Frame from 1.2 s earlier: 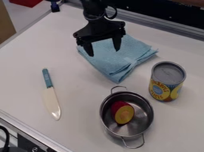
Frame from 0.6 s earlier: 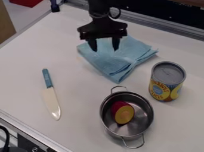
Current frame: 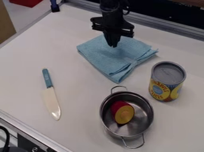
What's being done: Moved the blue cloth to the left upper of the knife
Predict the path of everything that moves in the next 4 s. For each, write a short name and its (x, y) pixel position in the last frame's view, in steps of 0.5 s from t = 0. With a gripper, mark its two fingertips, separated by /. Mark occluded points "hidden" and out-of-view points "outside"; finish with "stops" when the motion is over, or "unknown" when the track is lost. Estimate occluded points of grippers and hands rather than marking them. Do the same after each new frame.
blue folded cloth: (116, 55) (114, 54) (103, 49) (90, 44) (79, 46) (72, 50) (68, 55) stops
black robot gripper: (111, 46)/(114, 47) (111, 55)/(114, 56) (101, 50)/(104, 51) (89, 45)/(92, 45) (78, 47)/(81, 47) (70, 51)/(73, 51) (64, 56)/(67, 56) (67, 46)/(70, 45) (63, 38)/(72, 38)

